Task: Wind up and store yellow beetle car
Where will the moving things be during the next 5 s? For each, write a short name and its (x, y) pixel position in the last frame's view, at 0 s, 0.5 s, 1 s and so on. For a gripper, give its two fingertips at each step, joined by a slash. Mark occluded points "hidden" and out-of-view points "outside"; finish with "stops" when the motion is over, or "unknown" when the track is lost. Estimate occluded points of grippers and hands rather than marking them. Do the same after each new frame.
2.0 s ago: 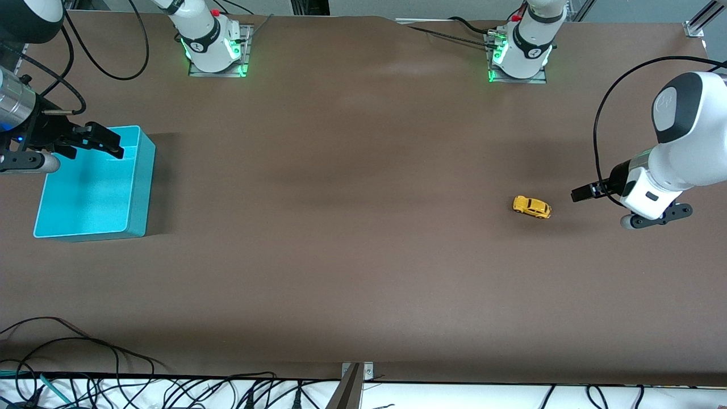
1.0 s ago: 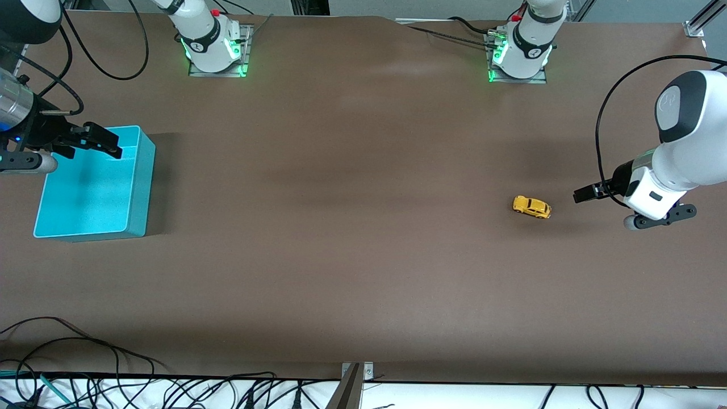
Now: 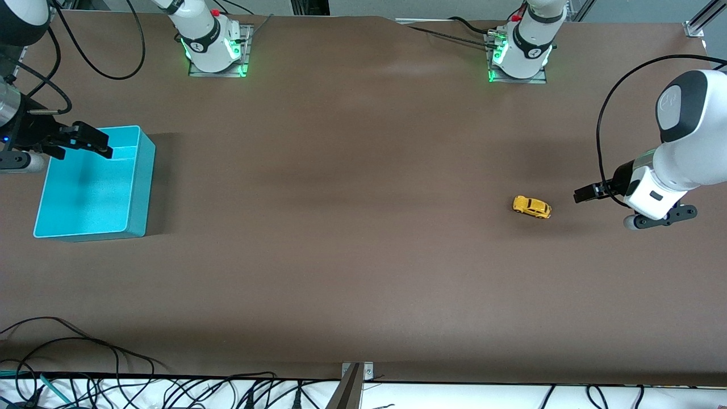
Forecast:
robot's left gripper: (576, 198)/(611, 191) (576, 198)/(610, 191) (576, 198)/(611, 191) (583, 193)/(620, 191) (583, 191)/(620, 190) (583, 191)/(620, 190) (581, 192)/(619, 188) (574, 199)/(604, 183) (563, 213)/(578, 184) (545, 219)/(551, 189) (541, 220)/(543, 192)

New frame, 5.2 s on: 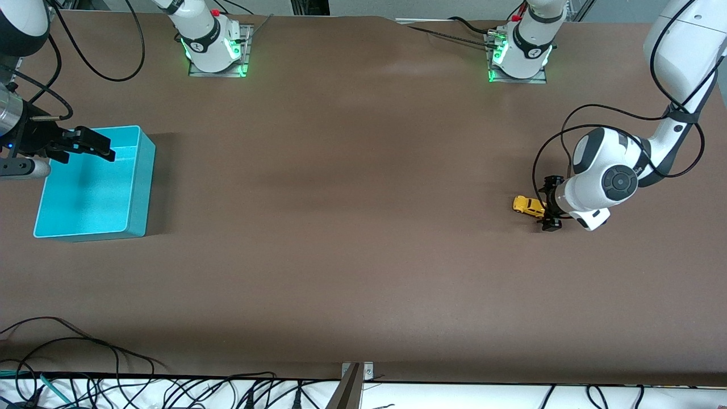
yellow beetle toy car: (532, 207) (532, 208) (509, 207) (482, 207) (483, 209) (511, 211) (539, 212) (551, 213) (557, 214) (525, 213) (415, 210)
robot's left gripper: (539, 221)/(540, 192) (534, 217)/(535, 199) (519, 217)/(519, 203) (483, 213)/(482, 198) (484, 215)/(482, 201) (514, 218)/(512, 203) (542, 220)/(541, 205) (560, 221)/(559, 207) (561, 221)/(560, 207) (562, 230)/(560, 203) (564, 235)/(563, 206)

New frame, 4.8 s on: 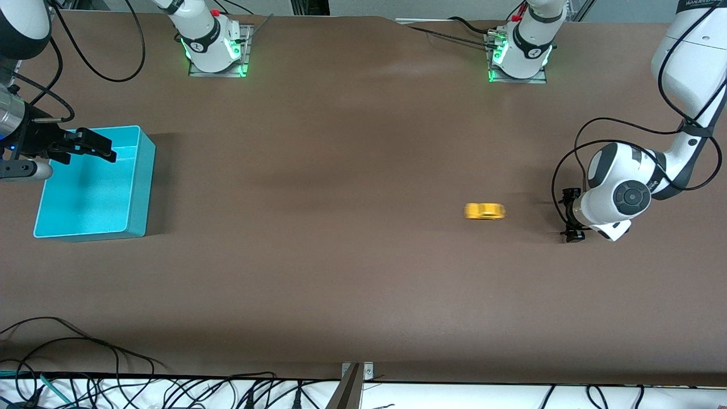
yellow beetle toy car: (485, 211) (328, 209) (267, 208) (206, 207) (186, 207) stops
robot's left gripper: (563, 232)/(561, 204) (566, 237)/(570, 208) (584, 225)/(599, 197) (585, 216)/(612, 196) (573, 203)/(605, 192) (589, 180)/(624, 174) (593, 178)/(629, 171) (591, 175)/(627, 168) (590, 173)/(626, 167) stops
robot's right gripper: (70, 158)/(111, 156) (70, 158)/(111, 156) (71, 158)/(113, 156) (76, 159)/(117, 156) (93, 162)/(134, 157) (112, 171)/(152, 165) (139, 194)/(172, 175) (147, 211)/(166, 182) (169, 217)/(178, 187) (180, 216)/(186, 189) (178, 218)/(183, 191)

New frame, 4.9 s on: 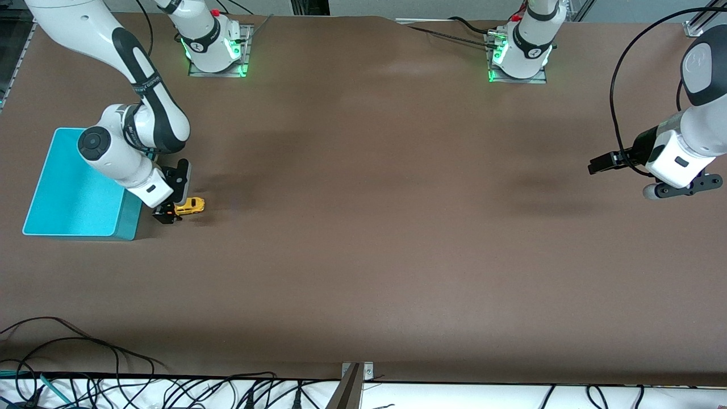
yellow beetle toy car: (186, 207) (186, 207) (185, 208) (179, 203) (142, 183) (89, 153) (97, 159) (103, 169) (104, 171) stops
robot's right gripper: (178, 217)/(182, 190) (182, 216)/(185, 195) (184, 213)/(185, 200) (177, 206)/(178, 193) (142, 189)/(142, 175) (85, 158)/(84, 144) (96, 163)/(93, 150) (102, 175)/(99, 162) (104, 176)/(101, 161) (103, 179)/(97, 151) (93, 180)/(94, 150)

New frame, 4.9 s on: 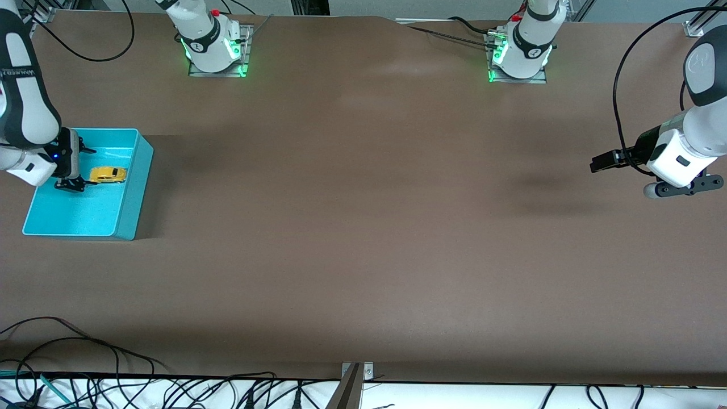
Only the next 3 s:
robot's right gripper: (95, 181)/(94, 152) (84, 176)/(94, 145) (96, 161)/(121, 135) (97, 141)/(132, 123) (101, 122)/(141, 114) (98, 128)/(140, 123) (73, 131)/(116, 129)

